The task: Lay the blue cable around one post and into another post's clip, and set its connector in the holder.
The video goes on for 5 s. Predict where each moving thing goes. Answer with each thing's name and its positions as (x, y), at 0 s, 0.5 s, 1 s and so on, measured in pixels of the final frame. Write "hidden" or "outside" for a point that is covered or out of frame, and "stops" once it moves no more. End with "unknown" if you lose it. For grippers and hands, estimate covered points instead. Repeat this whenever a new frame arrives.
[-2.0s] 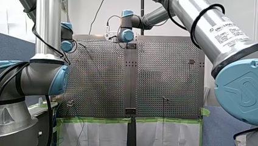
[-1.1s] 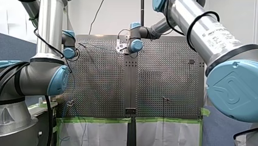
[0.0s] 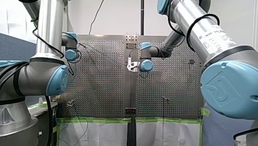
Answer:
blue cable: (77, 83) (79, 81) (84, 78) (90, 75) (96, 73) (102, 72) (107, 72) (110, 74) (111, 78) (112, 80) (112, 82)
robot's left gripper: (76, 55) (77, 56) (76, 56) (77, 59) (79, 62) stops
robot's right gripper: (138, 68) (142, 75) (155, 80) (168, 87) (182, 92) (195, 91) (205, 95) (210, 100) (216, 111) (220, 121) (219, 122)

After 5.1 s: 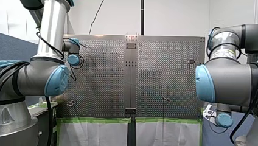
robot's left gripper: (79, 62) (79, 63) (83, 70) (82, 75) (83, 78) (82, 74) (78, 72) (76, 72) (74, 72) (73, 68) (76, 65)
robot's right gripper: (217, 121) (204, 111) (203, 111) (202, 111) (201, 111) (200, 110) stops

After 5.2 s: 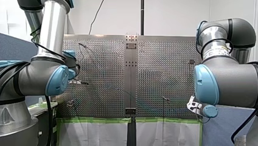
robot's left gripper: (77, 67) (76, 70) (75, 70) (73, 70) (70, 66) (68, 60) (70, 51) (66, 35) (66, 21) (73, 27) (75, 32)

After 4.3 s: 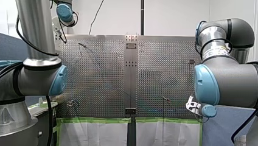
robot's left gripper: (71, 22) (75, 30) (74, 34) (75, 40) (73, 42) (71, 44) (68, 43) (68, 42) (74, 46) (87, 54) (97, 60)

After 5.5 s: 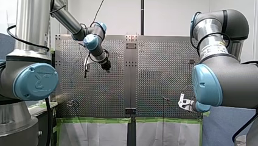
robot's left gripper: (109, 69) (119, 76) (131, 76) (144, 79) (145, 86) (148, 87) (148, 94) (146, 103) (144, 114) (141, 124) (143, 116)

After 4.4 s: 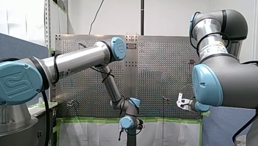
robot's left gripper: (141, 125) (144, 116) (142, 116) (142, 120) (143, 118) (141, 119) (142, 117) (141, 117) stops

